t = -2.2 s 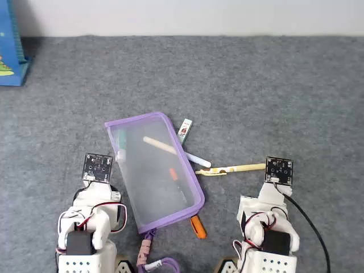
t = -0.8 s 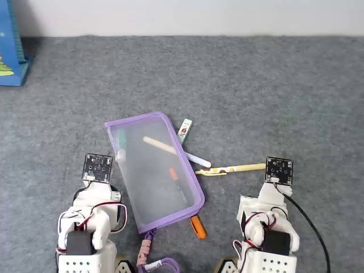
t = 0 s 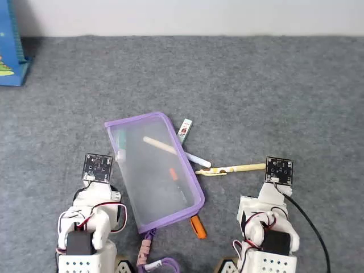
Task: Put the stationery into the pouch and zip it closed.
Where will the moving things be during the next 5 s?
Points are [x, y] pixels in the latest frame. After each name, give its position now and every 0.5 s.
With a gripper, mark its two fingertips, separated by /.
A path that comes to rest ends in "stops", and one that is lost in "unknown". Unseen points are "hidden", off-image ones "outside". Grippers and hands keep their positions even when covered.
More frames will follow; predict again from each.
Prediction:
purple mesh zipper pouch: [155, 171] [155, 171] [155, 171] [155, 171] [155, 171] [153, 169] [142, 156] [129, 142] [129, 142] [122, 138] [113, 133]
orange and black marker: [187, 203] [187, 203] [187, 203] [187, 203] [187, 203] [188, 202] [192, 188] [195, 170] stops
green and white glue stick: [122, 142] [122, 142] [122, 142] [122, 142] [122, 142] [121, 142] [113, 140] [104, 139] [104, 139] [101, 140] [96, 140]
right gripper: [251, 200]/[257, 200] [245, 190]/[251, 189] [228, 182]/[234, 180] [206, 184]/[212, 181] [199, 202]/[205, 199] [193, 210]/[198, 206] [188, 185]/[193, 182] [185, 160]/[191, 157] [182, 167]/[187, 164] [173, 156]/[179, 153] [168, 150]/[174, 147]

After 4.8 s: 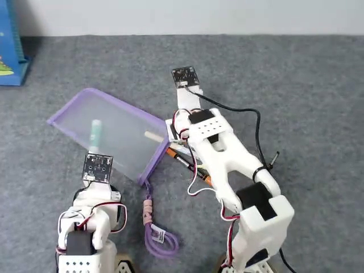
left gripper: [107, 192]/[113, 193] [107, 192]/[113, 193] [107, 192]/[113, 193] [98, 193]/[104, 194] [60, 200]/[66, 198] [48, 207]/[53, 204] [38, 213]/[43, 209] [39, 212]/[44, 209] [45, 210]/[50, 206] [49, 209]/[55, 206] [54, 207]/[60, 204]
right gripper: [170, 140]/[176, 138] [166, 165]/[172, 162] [163, 174]/[168, 170] [165, 177]/[173, 171] [159, 187]/[172, 176] [146, 196]/[160, 183] [138, 200]/[152, 187] [145, 190]/[157, 180] [147, 193]/[159, 182] [144, 203]/[152, 197] [156, 199]/[163, 195]

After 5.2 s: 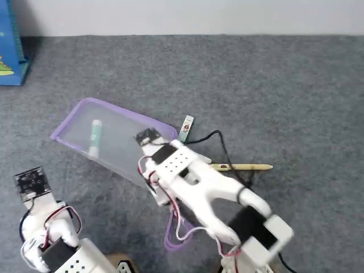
purple mesh zipper pouch: [117, 140] [116, 136] [117, 138] [116, 140] [115, 142] [114, 143] [116, 132] [117, 126] stops
left gripper: [56, 206]/[62, 203] [79, 187]/[104, 180] [108, 177]/[142, 177] [118, 168]/[154, 174] [118, 167]/[152, 173] [116, 169]/[152, 173] [102, 171]/[120, 172] [80, 174]/[86, 172] [54, 180]/[60, 178] [45, 185]/[52, 184] [45, 185]/[52, 184]
right gripper: [165, 193]/[172, 189] [163, 181]/[170, 176] [161, 180]/[168, 174] [160, 184]/[167, 178] [158, 188]/[166, 182] [162, 185]/[172, 178] [174, 179]/[183, 172] [175, 181]/[183, 173] [155, 192]/[166, 180] [138, 193]/[149, 180] [135, 187]/[144, 178]

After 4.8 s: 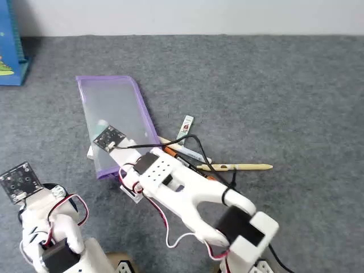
purple mesh zipper pouch: [118, 126] [118, 126] [128, 124] [133, 126] [133, 128] [132, 128] [137, 124] [152, 124] [159, 125] [162, 126] [162, 127]
small mint and white eraser: [185, 130] [185, 130] [185, 130] [185, 130] [185, 130] [185, 130] [186, 130] [188, 129] [190, 129] [193, 129] [195, 129]
left gripper: [45, 185]/[52, 184] [45, 185]/[52, 184] [60, 181]/[66, 179] [79, 174]/[98, 172] [104, 171]/[130, 174] [118, 168]/[138, 171] [125, 167]/[132, 166] [127, 169]/[132, 168] [129, 170]/[134, 170] stops
right gripper: [134, 189]/[143, 179] [138, 183]/[145, 177] [152, 181]/[158, 175] [156, 181]/[163, 176] [155, 183]/[163, 177] [155, 186]/[164, 179] [158, 188]/[167, 182] [160, 190]/[168, 184] [161, 193]/[170, 187] [163, 196]/[171, 190] [169, 195]/[177, 188]

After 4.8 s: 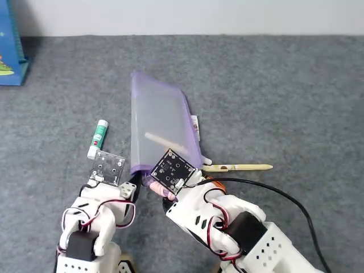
purple mesh zipper pouch: [163, 126] [160, 128] [156, 130] [153, 131] [149, 132] [139, 138] [125, 147] [118, 152] [111, 150] [93, 156] [70, 168]
left gripper: [135, 170]/[139, 171] [124, 166]/[129, 166] [116, 163]/[121, 163] [120, 165]/[125, 165] [124, 167]/[129, 167] [113, 169]/[118, 168] [92, 170]/[98, 169] [82, 170]/[88, 169] [71, 165]/[77, 164] [52, 168]/[58, 167] [31, 179]/[37, 177]
right gripper: [164, 198]/[172, 192] [177, 189]/[185, 183] [189, 181]/[196, 174] [195, 177]/[202, 171] [201, 173]/[209, 167] [205, 172]/[214, 166] [208, 173]/[220, 165] [214, 173]/[230, 163] [216, 169]/[233, 158] [209, 157]/[226, 149] [199, 142]/[217, 137]

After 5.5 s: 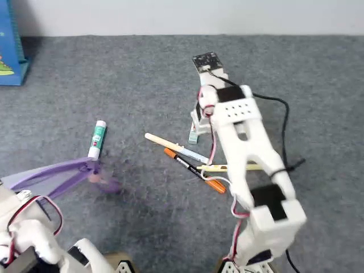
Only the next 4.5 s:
purple mesh zipper pouch: [47, 181] [52, 177] [57, 174] [61, 170] [96, 154] [104, 150] [112, 134] [119, 126] [126, 121] [126, 119]
small mint and white eraser: [195, 130] [199, 129] [202, 129] [206, 129] [205, 126] [192, 135] [170, 134] [147, 124] [125, 112] [125, 106]
green and white glue stick: [97, 139] [97, 139] [97, 139] [97, 139] [107, 140] stops
left gripper: [10, 191]/[16, 187] [18, 188]/[23, 185] [25, 186]/[31, 183] [32, 183]/[38, 180] [55, 163]/[61, 161] [61, 156]/[67, 155] [74, 132]/[80, 131] [81, 120]/[86, 121] [85, 113]/[90, 115] [85, 112]/[90, 114]
right gripper: [190, 127]/[208, 125] [193, 128]/[208, 126] [196, 129]/[208, 127] [198, 131]/[209, 129] [200, 135]/[211, 129] [183, 142]/[198, 131] [160, 138]/[178, 124] [137, 128]/[156, 113] [115, 117]/[133, 102] [116, 108]/[133, 96]

